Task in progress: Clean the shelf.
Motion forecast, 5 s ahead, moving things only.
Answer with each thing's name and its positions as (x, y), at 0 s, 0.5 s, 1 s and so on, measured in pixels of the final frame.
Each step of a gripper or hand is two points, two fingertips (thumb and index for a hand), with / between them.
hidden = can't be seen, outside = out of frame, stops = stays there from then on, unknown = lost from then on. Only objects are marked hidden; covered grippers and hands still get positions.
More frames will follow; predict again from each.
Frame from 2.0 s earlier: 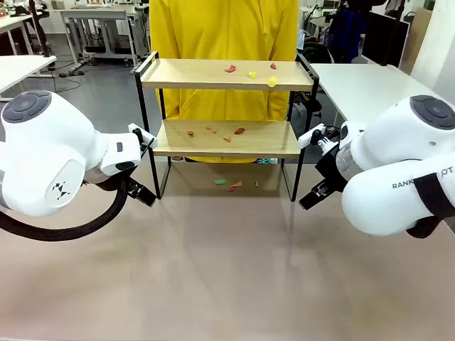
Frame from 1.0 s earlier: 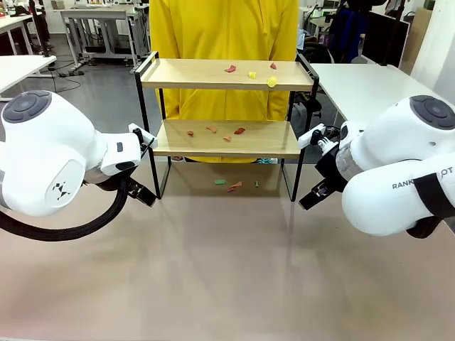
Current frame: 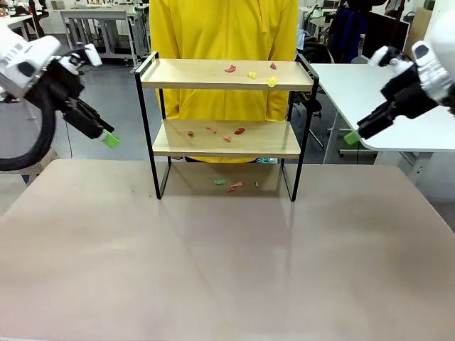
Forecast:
turquoise microfiber duster: (265, 161) (265, 161) (265, 161) (265, 161) (265, 161) (265, 161) (265, 161) (265, 161) (267, 159) (309, 107) (337, 68)
hand on the right: outside outside outside outside outside outside outside outside outside (307, 88)/(314, 97) (322, 60)/(334, 68)
robot's left gripper: (117, 145)/(113, 132) (101, 146)/(107, 132) (100, 141)/(106, 126) (108, 128)/(111, 121) (94, 132)/(103, 119) (95, 143)/(105, 126) (84, 135)/(96, 118) (80, 127)/(93, 112) stops
robot's right gripper: (358, 128)/(345, 140) (356, 145)/(350, 157) (358, 141)/(352, 153) (348, 130)/(348, 136) (347, 139)/(353, 150) (360, 136)/(370, 148) (367, 129)/(378, 141) (369, 124)/(380, 136) stops

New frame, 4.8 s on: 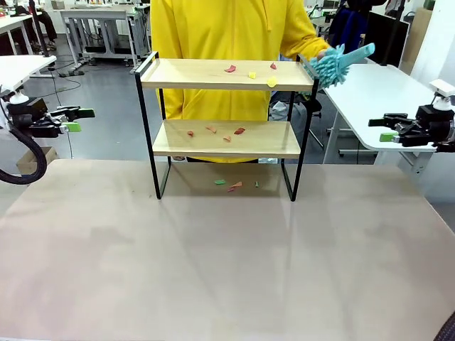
turquoise microfiber duster: (336, 65) (340, 72) (341, 75) (336, 75) (331, 75) stops
hand on the right: (318, 59)/(328, 67) (329, 63)/(341, 70) (331, 67)/(345, 73) (326, 66)/(340, 73) (321, 66)/(335, 72) stops
robot's right gripper: (369, 125)/(380, 137) (369, 125)/(380, 137) (369, 125)/(380, 137) (369, 125)/(380, 137) (381, 115)/(392, 126) (429, 68)/(425, 71) (388, 64)/(371, 66) (393, 65)/(376, 66) (389, 58)/(364, 58) (378, 76)/(346, 75) (372, 93)/(339, 93)

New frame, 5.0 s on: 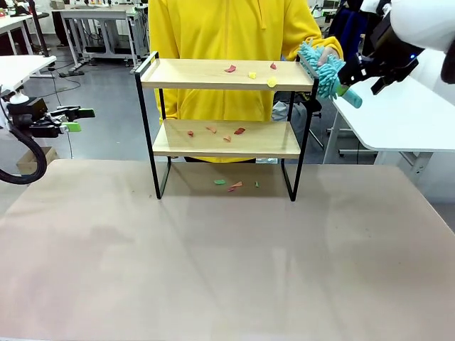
turquoise microfiber duster: (329, 74) (330, 74) (329, 75) (331, 78) (332, 80) (347, 91) (371, 108) (392, 131) (398, 175) (376, 206) (363, 224)
hand on the right: (318, 65)/(332, 71) (319, 65)/(333, 71) (319, 63)/(333, 70) (308, 61)/(319, 68) outside outside outside outside outside outside outside
robot's right gripper: (372, 93)/(339, 93) (353, 100)/(347, 99) (355, 101)/(348, 101) (358, 103)/(353, 103) (358, 104)/(353, 104) (358, 104)/(353, 104) (385, 114)/(380, 115) outside/(454, 131) outside (451, 178)/outside (441, 182)/(445, 186)

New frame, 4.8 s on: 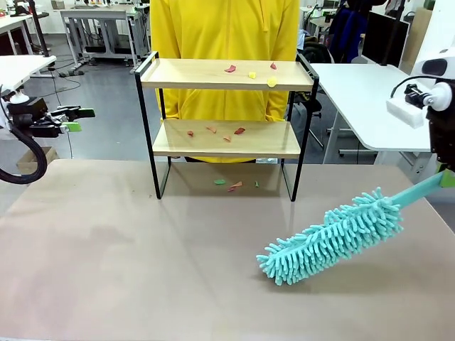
turquoise microfiber duster: (363, 224) (363, 224) (363, 224) (363, 224) (363, 224) (363, 224) (363, 224) (363, 224) (363, 224) (340, 202) (277, 141)
hand on the left: outside outside (205, 87)/(198, 91) (205, 53)/(199, 55) (205, 55)/(198, 57) (205, 48)/(195, 47) (205, 50)/(195, 52) (204, 52)/(196, 54) (203, 53)/(196, 55) (202, 56)/(196, 59) (202, 57)/(195, 60)
robot's right gripper: (440, 182)/(444, 186) (441, 182)/(445, 186) (441, 182)/(445, 186) (441, 182)/(445, 186) (441, 182)/(445, 186) (441, 182)/(445, 186) (441, 182)/(445, 186) (441, 182)/(445, 186) (441, 182)/(445, 186) (429, 171)/(433, 175) (377, 140)/(377, 144)

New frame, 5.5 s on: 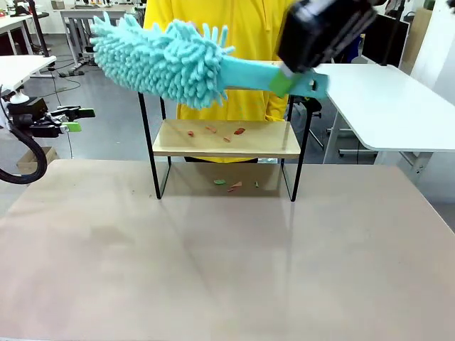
turquoise microfiber duster: (204, 69) (205, 73) (199, 50) (187, 40) (176, 51) (165, 49) (152, 52) (153, 57) (163, 58) (207, 55) (264, 56)
large yellow paper scrap: hidden hidden (272, 82) (272, 82) (272, 82) (272, 82) (272, 82) (272, 82) (272, 82) (272, 82) (286, 84)
hand on the left: (203, 51)/(196, 53) (203, 48)/(196, 50) (198, 94)/(191, 99) outside outside outside outside outside outside outside outside
robot's right gripper: (283, 89)/(277, 91) (284, 94)/(277, 96) (248, 72)/(239, 73) (195, 55)/(187, 55) (174, 71)/(166, 71) (157, 67)/(149, 66) (144, 71)/(137, 70) (145, 76)/(138, 74) (155, 79)/(148, 77) (209, 71)/(203, 69) (283, 78)/(276, 76)

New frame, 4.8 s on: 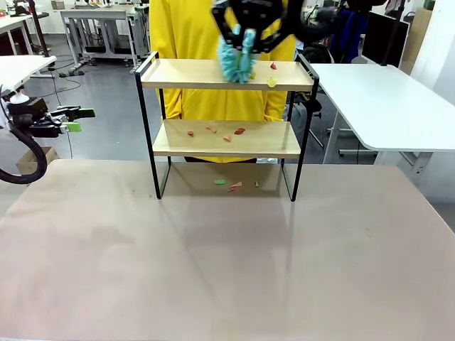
turquoise microfiber duster: (237, 55) (305, 57) (306, 57) (313, 41) (289, 13) (315, 82) (329, 167) (336, 210) (337, 217) stops
small red paper scrap: (273, 66) hidden (278, 128) (278, 128) (278, 128) hidden (278, 128) stops
small yellow paper scrap: (252, 75) hidden (295, 140) stops
large yellow paper scrap: (272, 82) (309, 88) (306, 106) (304, 205) (301, 205) (301, 205) hidden hidden hidden hidden hidden
robot's right gripper: (252, 70)/(246, 69) (325, 81)/(319, 80) (329, 80)/(322, 79) (342, 48)/(335, 46) (346, 20)/(341, 17) (419, 69)/(417, 68) (424, 163)/(424, 166) (419, 205)/(420, 209) stops

